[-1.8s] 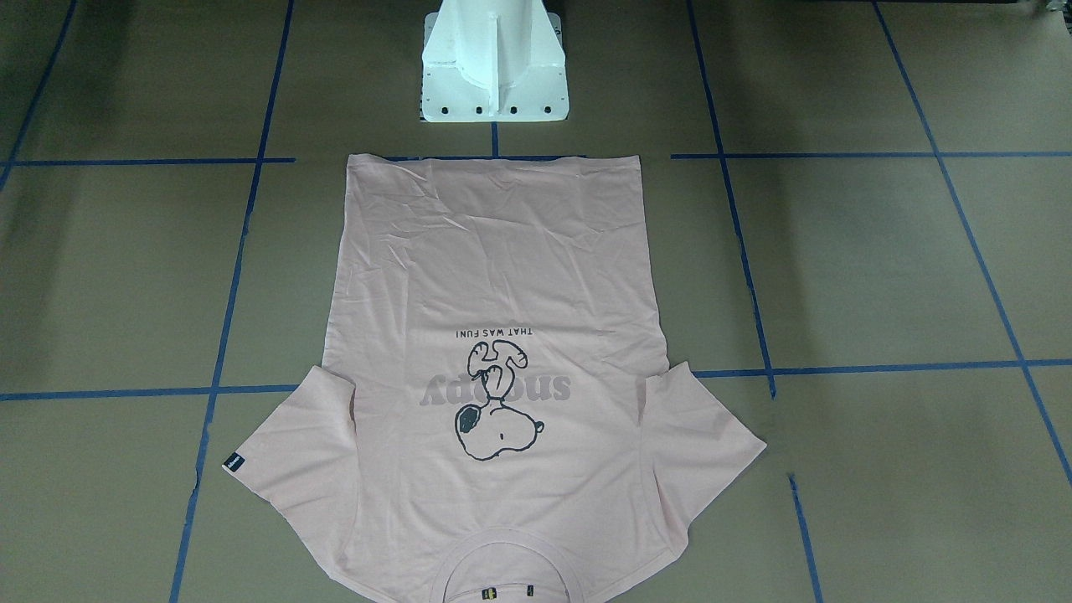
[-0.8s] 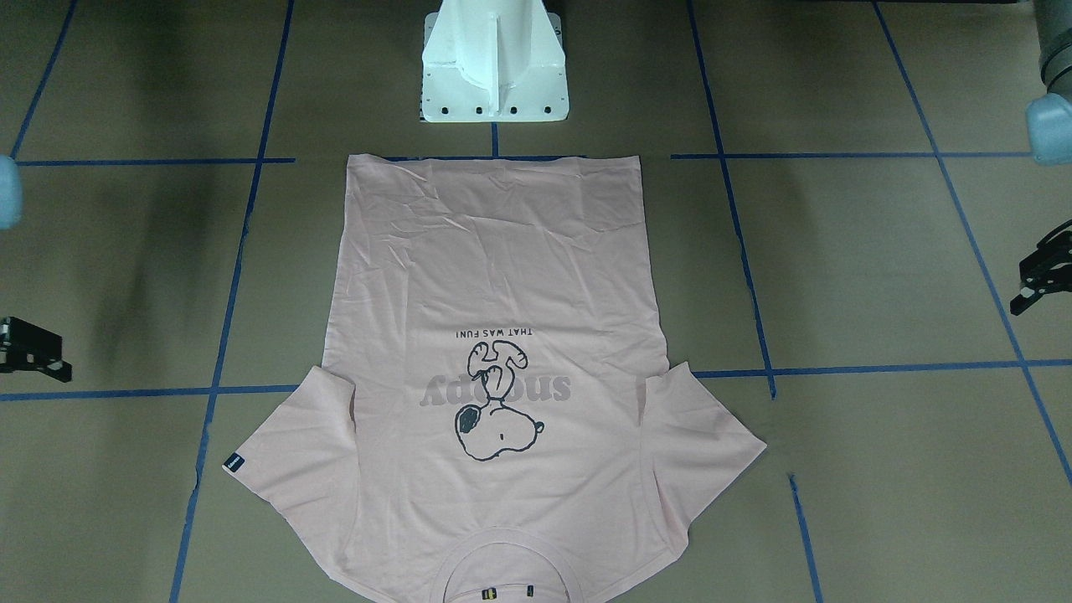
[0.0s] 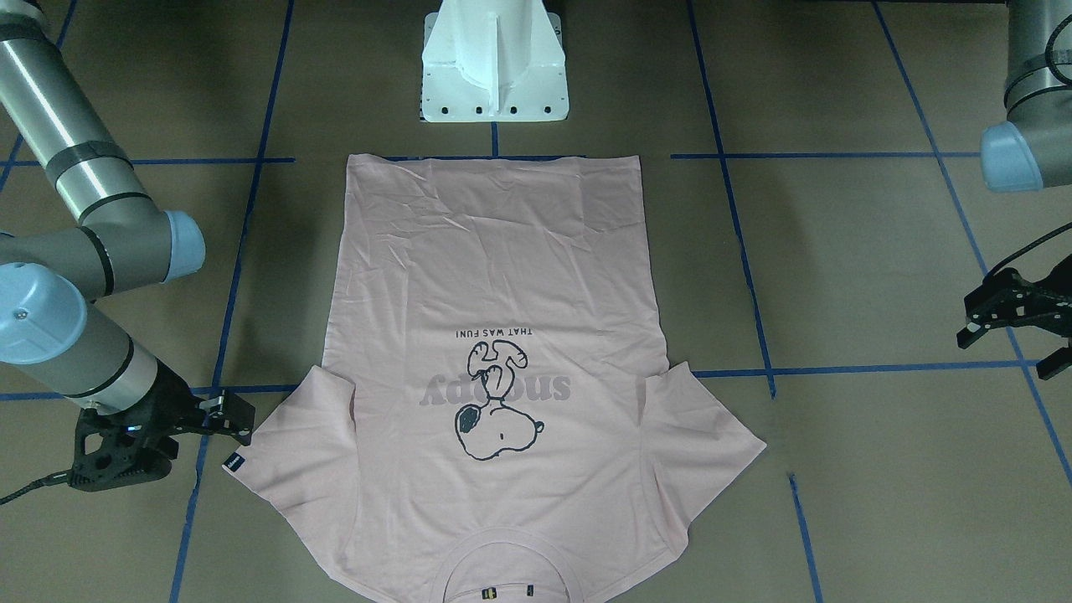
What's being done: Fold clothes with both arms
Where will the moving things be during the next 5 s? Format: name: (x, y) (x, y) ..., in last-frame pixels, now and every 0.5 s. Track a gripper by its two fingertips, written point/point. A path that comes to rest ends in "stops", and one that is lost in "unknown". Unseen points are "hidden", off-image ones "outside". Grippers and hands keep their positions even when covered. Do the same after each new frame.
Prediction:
robot's left gripper: (1037, 374)/(962, 345) (1037, 373)/(962, 343) (1037, 371)/(961, 341) (1038, 371)/(962, 341) (1039, 370)/(963, 340) (1041, 370)/(965, 340) (1042, 370)/(967, 340) (1043, 369)/(967, 340) (1043, 369)/(967, 340) (1041, 371)/(966, 342) (940, 388)/(869, 377)
robot's right gripper: (247, 440)/(180, 453) (263, 456)/(196, 467) (262, 460)/(198, 470) (257, 461)/(215, 469) (242, 466)/(240, 466) (272, 467)/(270, 467) (354, 440)/(353, 440) (404, 454)/(403, 454) (434, 466)/(430, 467) (463, 453)/(412, 468) (429, 407)/(358, 413)

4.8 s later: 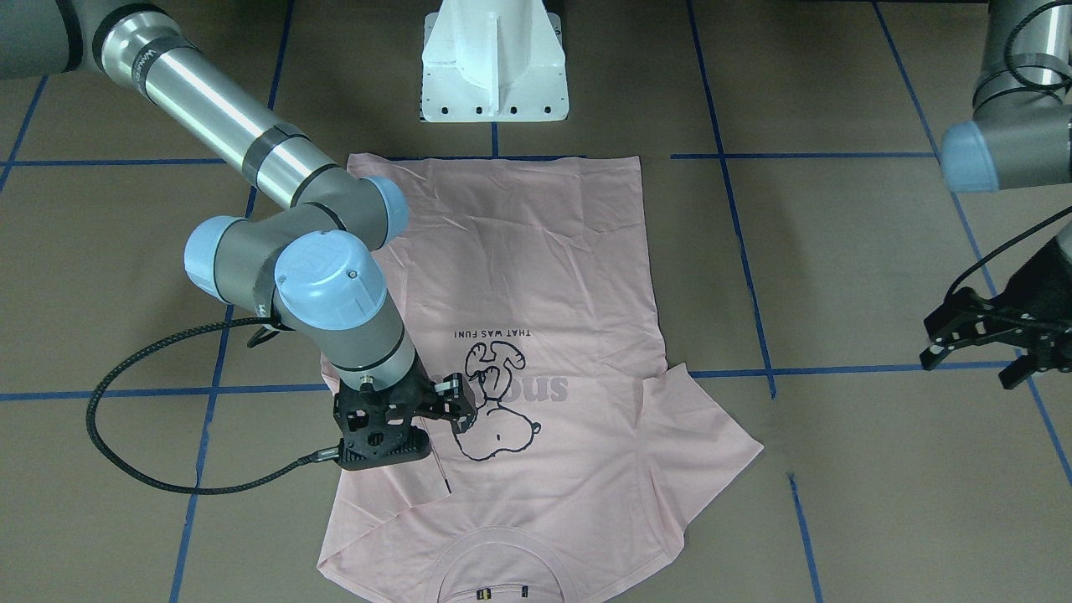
robot's left gripper: (1000, 384)/(925, 365) (844, 401)/(780, 401) (785, 427)/(725, 432) (777, 450)/(724, 455) (775, 454)/(726, 457) (752, 458)/(742, 459) (723, 441)/(721, 441) (632, 442)/(630, 443) (581, 464)/(578, 465) (583, 455)/(548, 459) (617, 381)/(556, 382)
robot's right gripper: (456, 427)/(387, 439) (344, 374)/(270, 377) (276, 365)/(200, 370) (274, 363)/(198, 369) (274, 364)/(198, 370) (274, 365)/(199, 370) (271, 366)/(196, 371) (266, 366)/(192, 370) (264, 365)/(190, 369) (266, 363)/(193, 367) (266, 321)/(197, 324)

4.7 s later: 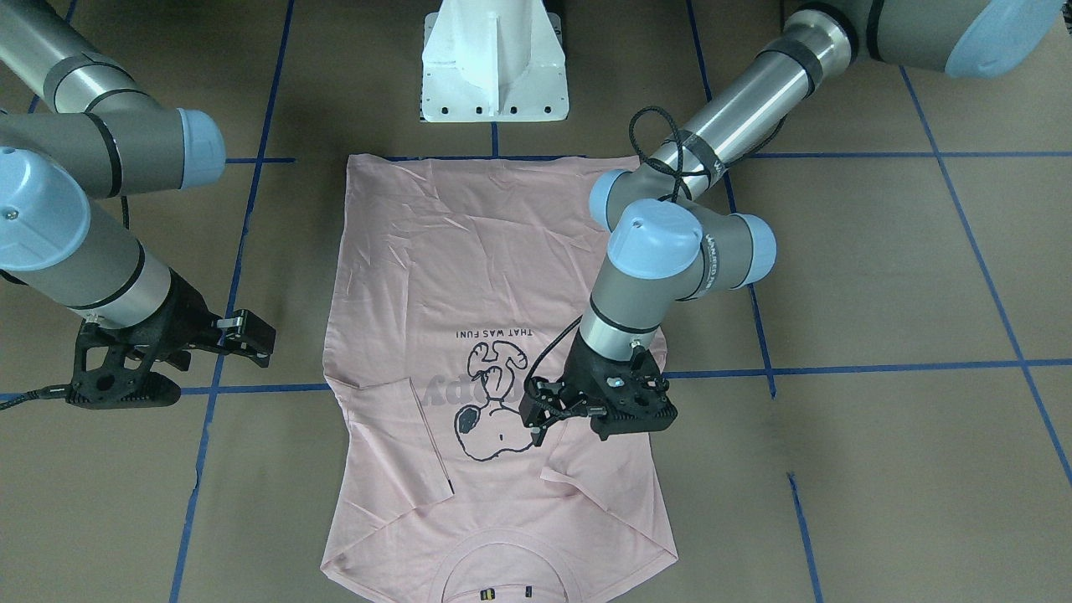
robot's left gripper: (596, 437)/(540, 441) (627, 334)/(566, 334) (664, 238)/(605, 234) (670, 227)/(611, 222) (666, 225)/(606, 219) (664, 224)/(605, 218) (663, 223)/(604, 217) (662, 222)/(603, 216) (656, 215)/(599, 212) (634, 180)/(587, 190) (646, 166)/(602, 181)
robot's right gripper: (266, 359)/(193, 363) (276, 289)/(211, 291) (345, 211)/(292, 212) (377, 177)/(326, 177) (377, 172)/(326, 171) (377, 166)/(327, 165) (371, 166)/(338, 165) (359, 162)/(358, 162) (363, 157)/(362, 157) stops

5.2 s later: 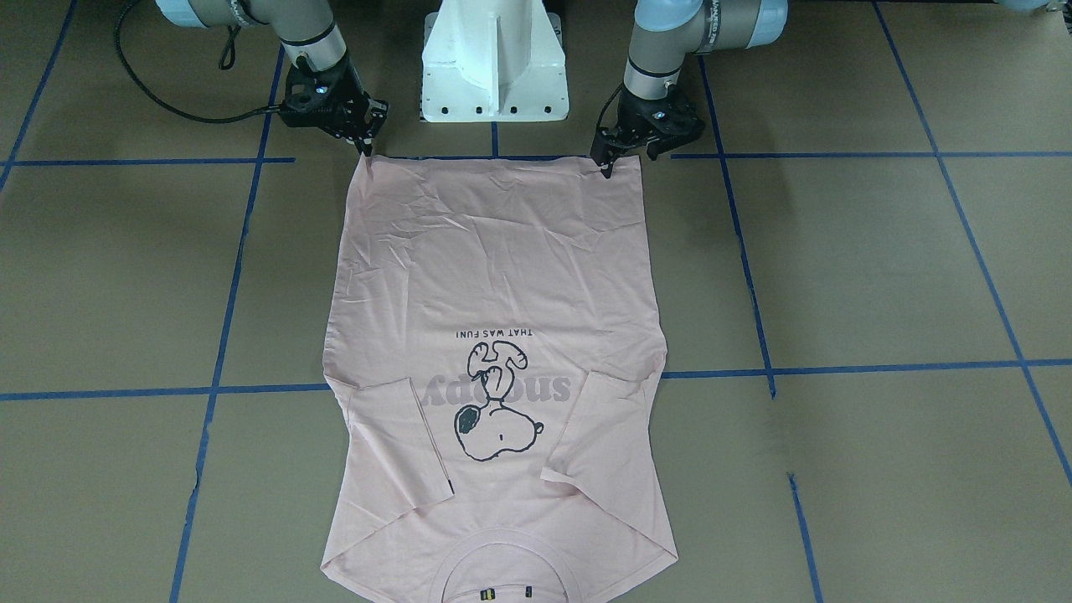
pink Snoopy T-shirt: (496, 387) (496, 387) (496, 386) (498, 379) (500, 366) (502, 323) (505, 279) (512, 305) (518, 339) (523, 353) (524, 359)
robot's left gripper: (648, 161)/(606, 177) (649, 161)/(609, 176) (638, 167)/(618, 175) (627, 169)/(626, 169) (623, 125)/(622, 126) (607, 50)/(606, 51) (614, 41)/(613, 41) (646, 108)/(645, 109) (680, 225)/(679, 225) (714, 339)/(713, 339) (733, 387)/(732, 388)
robot's right gripper: (368, 154)/(367, 154) (368, 154)/(367, 154) (368, 153)/(367, 153) (367, 151)/(366, 151) (351, 132)/(349, 132) (332, 74)/(331, 74) (331, 66)/(330, 66) (354, 172)/(353, 172) (347, 323)/(346, 323) (358, 401)/(357, 401) (350, 434)/(348, 434)

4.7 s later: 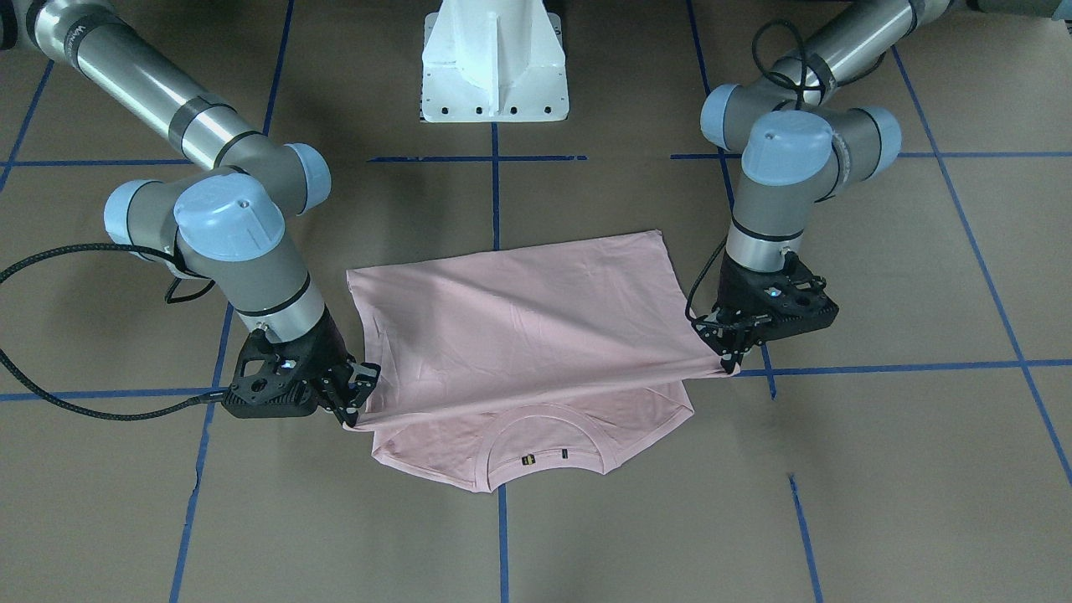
robot's left gripper: (728, 366)/(726, 366) (731, 392)/(729, 392) (724, 394)/(722, 395) (722, 395)/(720, 395) (719, 395)/(717, 395) (737, 387)/(698, 396) (731, 369)/(672, 379) (713, 355)/(655, 365) (701, 348)/(644, 359) (696, 344)/(638, 354) (694, 343)/(637, 351)
robot's right gripper: (354, 420)/(352, 420) (356, 440)/(355, 440) (357, 459)/(355, 459) (357, 462)/(355, 462) (368, 446)/(365, 446) (379, 436)/(338, 438) (375, 381)/(314, 379) (368, 319)/(308, 312) (387, 297)/(330, 292) (392, 288)/(338, 284) (380, 286)/(342, 284)

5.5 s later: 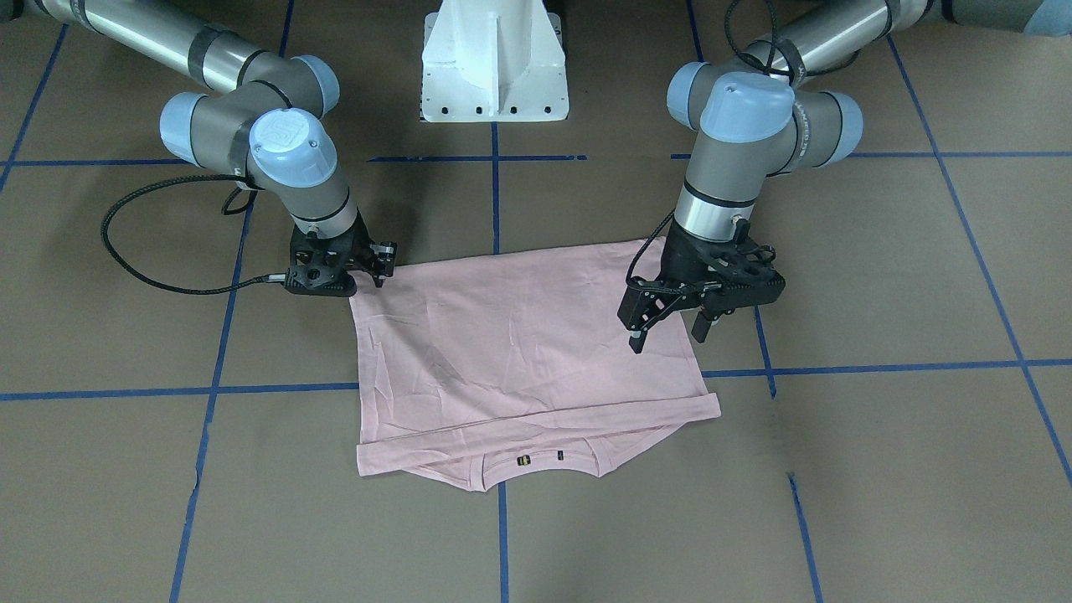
pink Snoopy T-shirt: (521, 358) (521, 358) (497, 333) (459, 291) (421, 250) stops
robot's left gripper: (694, 341)/(636, 350) (694, 341)/(636, 350) (693, 340)/(635, 349) (694, 340)/(636, 348) (685, 332)/(627, 339) (647, 280)/(591, 289) (602, 199)/(557, 219) (599, 183)/(559, 206) (600, 188)/(564, 209) (595, 196)/(571, 210) (582, 204)/(581, 205)
robot's right gripper: (381, 282)/(345, 280) (371, 280)/(365, 279) (361, 268)/(359, 268) (325, 180)/(324, 180) (320, 107)/(317, 107) (363, 101)/(318, 98) (370, 132)/(316, 131) (377, 151)/(323, 151) stops

